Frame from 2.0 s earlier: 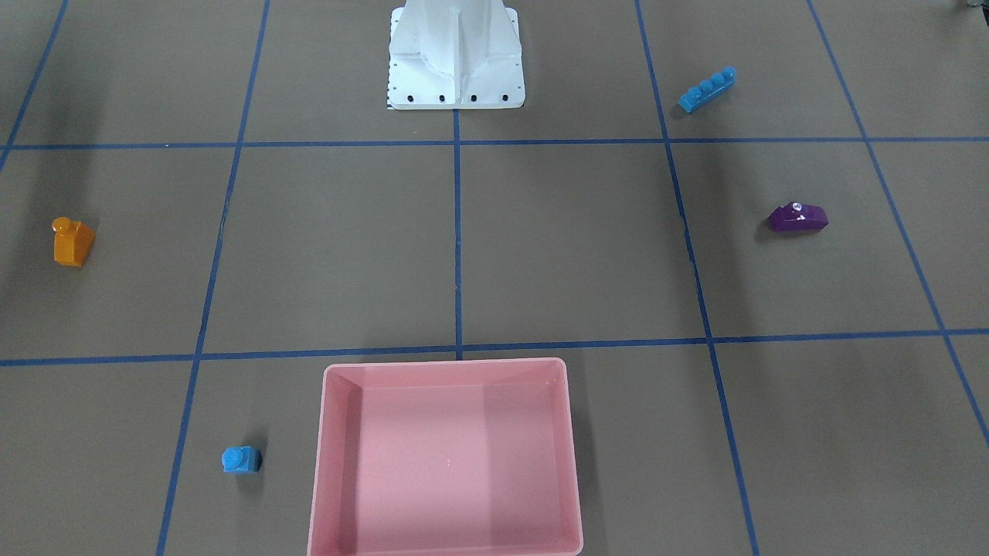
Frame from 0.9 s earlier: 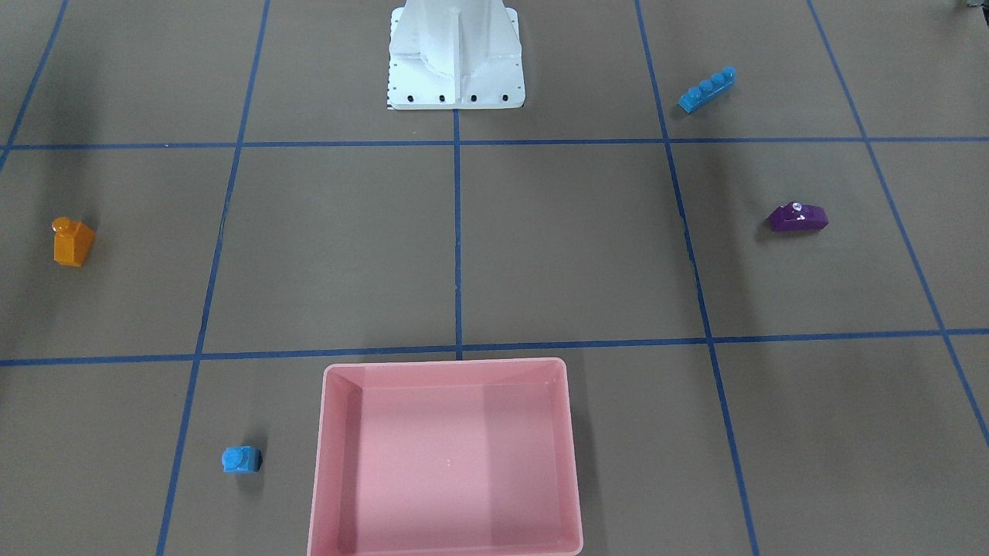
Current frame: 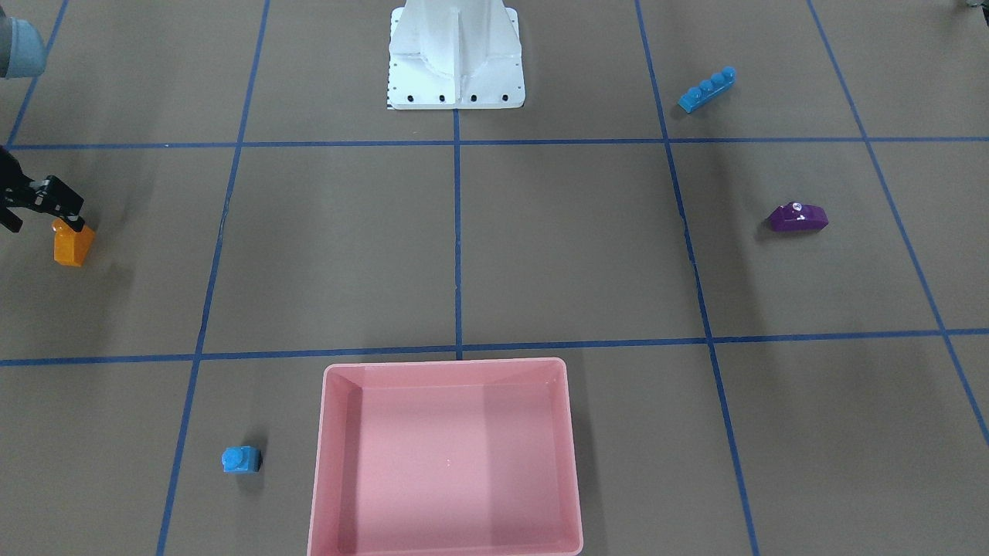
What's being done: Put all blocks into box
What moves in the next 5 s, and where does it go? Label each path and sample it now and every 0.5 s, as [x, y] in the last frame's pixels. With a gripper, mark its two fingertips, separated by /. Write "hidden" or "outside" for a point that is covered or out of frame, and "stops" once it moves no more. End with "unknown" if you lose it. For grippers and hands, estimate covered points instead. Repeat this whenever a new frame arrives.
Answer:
orange block: [73, 242] [73, 242] [73, 242] [108, 276] [158, 322] [220, 369] [297, 415] [374, 461] [388, 469] stops
robot's right gripper: [77, 228]/[20, 229] [97, 244]/[46, 243] [90, 245]/[50, 243] [97, 245]/[76, 245] [153, 291]/[130, 293] [243, 390]/[218, 391] [331, 459]/[303, 459] [398, 458]/[371, 459] [412, 456]/[363, 459] [417, 462]/[343, 466] [379, 462]/[301, 465]

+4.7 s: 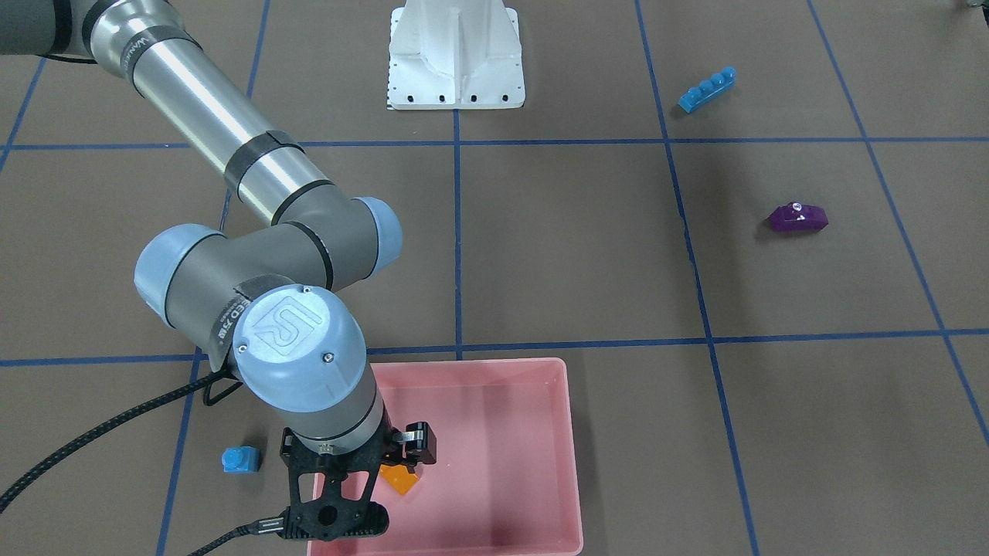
purple block: [797, 218] [797, 218] [797, 218] [797, 218] [797, 218] [797, 218] [797, 218] [790, 216] [780, 214] [746, 225] [703, 242]
robot's left gripper: outside outside/[949, 232] [916, 242]/[866, 210] [856, 235]/[812, 201] [844, 231]/[806, 195] [832, 229]/[797, 193] [820, 234]/[788, 198] [799, 231]/[785, 214] [786, 225]/[774, 211] [768, 231]/[750, 220] [709, 251]/[689, 244]
robot's right gripper: [411, 466]/[335, 469] [336, 444]/[256, 448] [226, 385]/[142, 392] [77, 290]/outside [1, 230]/outside outside outside outside outside outside [2, 318]/outside

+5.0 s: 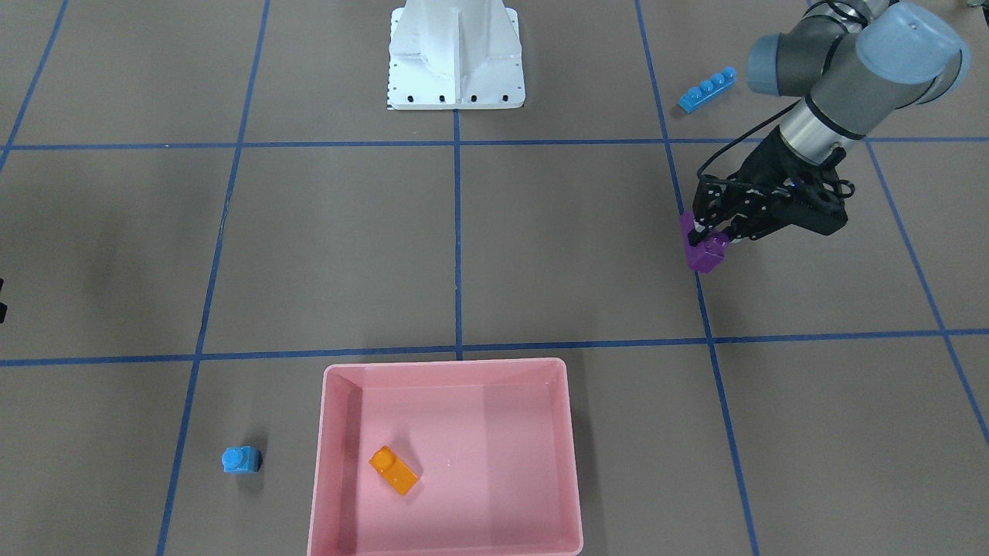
purple block: [703, 242] [620, 324] [552, 392] [525, 418] stops
small blue block: [240, 459] [240, 459] [240, 459] [240, 459] [240, 459] [240, 459] [237, 460] [234, 462] [255, 469] [294, 479] [325, 488]
robot's left gripper: [709, 251]/[689, 244] [616, 308]/[592, 308] [558, 393]/[533, 397] [542, 403]/[511, 408] [571, 393]/[502, 396] [656, 379]/[589, 373] [665, 376]/[598, 369] stops
robot's right gripper: [2, 318]/outside [28, 361]/outside [52, 367]/outside [103, 388]/[24, 400] [171, 423]/[98, 431] [239, 442]/[168, 449] [269, 455]/[204, 461] [256, 459]/[230, 461] [220, 489]/[193, 490] [275, 502]/[246, 498] [341, 488]/[312, 484]

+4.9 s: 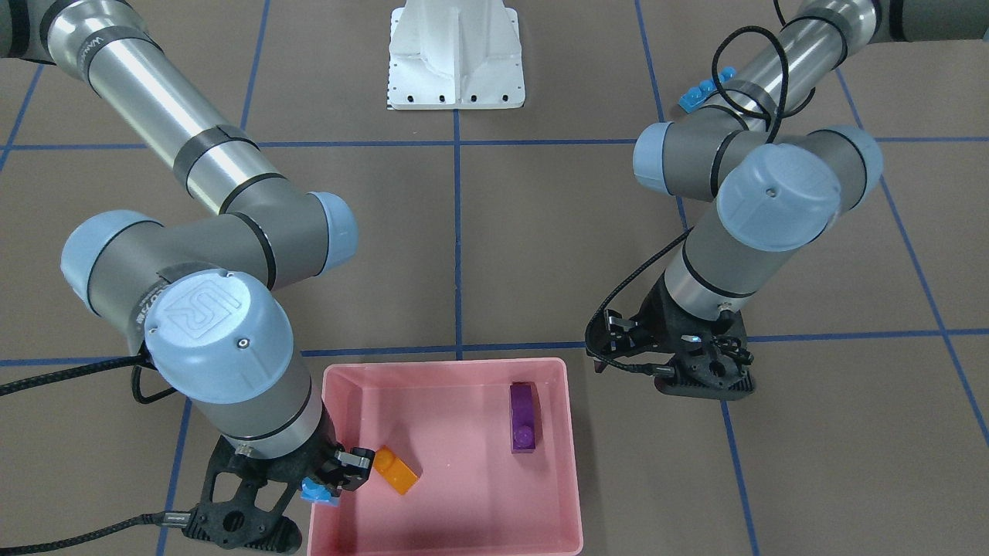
small blue block: [321, 486] [335, 493] [349, 499] stops
long blue block: [706, 90] [706, 90] [706, 90] [706, 90] [706, 90] [706, 90] [706, 90] [706, 90] [699, 85] [687, 76] [665, 82]
robot's left gripper: [668, 373]/[601, 366] [672, 363]/[607, 358] [701, 320]/[639, 314] [762, 249]/[704, 237] [733, 199]/[681, 182] [719, 147]/[672, 129] [718, 117]/[676, 97] [720, 107]/[683, 87] [714, 106]/[687, 91] [697, 95]/[683, 88] [672, 88]/[655, 81]
robot's right gripper: [336, 489]/[307, 485] [350, 493]/[290, 482] [338, 489]/[259, 475] [260, 410]/[174, 402] [157, 300]/[72, 297] [88, 217]/[5, 216] [47, 161]/outside [33, 143]/outside [20, 127]/outside [7, 124]/outside outside

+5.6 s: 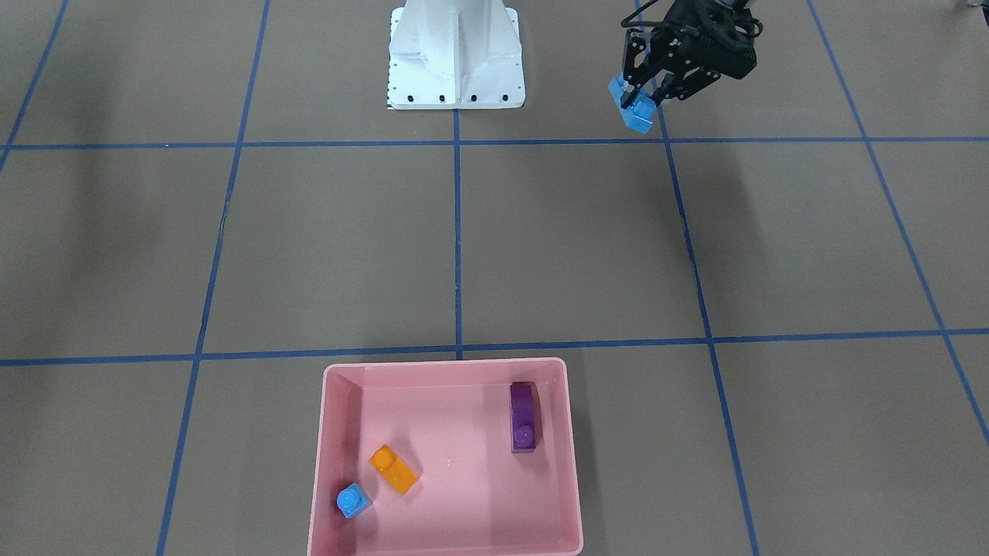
long blue block: [632, 102] [588, 204] [544, 305] [506, 396] [497, 423] [489, 449] [485, 460] stops
robot's left gripper: [643, 116]/[624, 109] [624, 178]/[602, 173] [557, 280]/[531, 280] [510, 399]/[481, 408] [505, 455]/[474, 466] [540, 399]/[465, 407] [689, 286]/[614, 271] [891, 219]/[818, 197] outside/[926, 175] outside/[930, 164] outside/[931, 163]

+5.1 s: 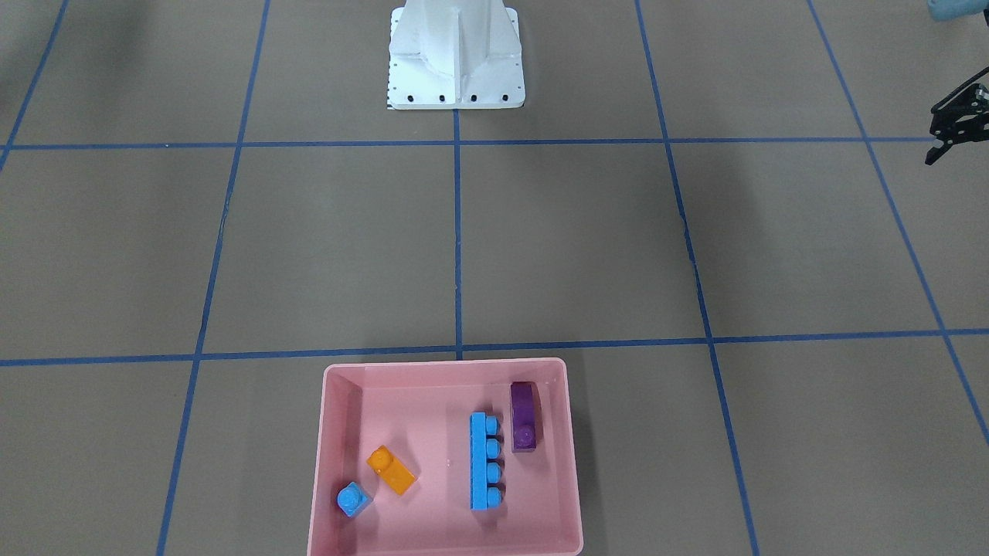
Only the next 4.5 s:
robot's left gripper: outside/[931, 162] outside/[930, 159] outside/[930, 157] outside/[930, 153] outside/[939, 149] outside/[967, 150] outside/[971, 152] outside outside outside
robot's right gripper: outside outside outside outside outside outside outside outside [8, 304]/outside [183, 397]/[151, 397]

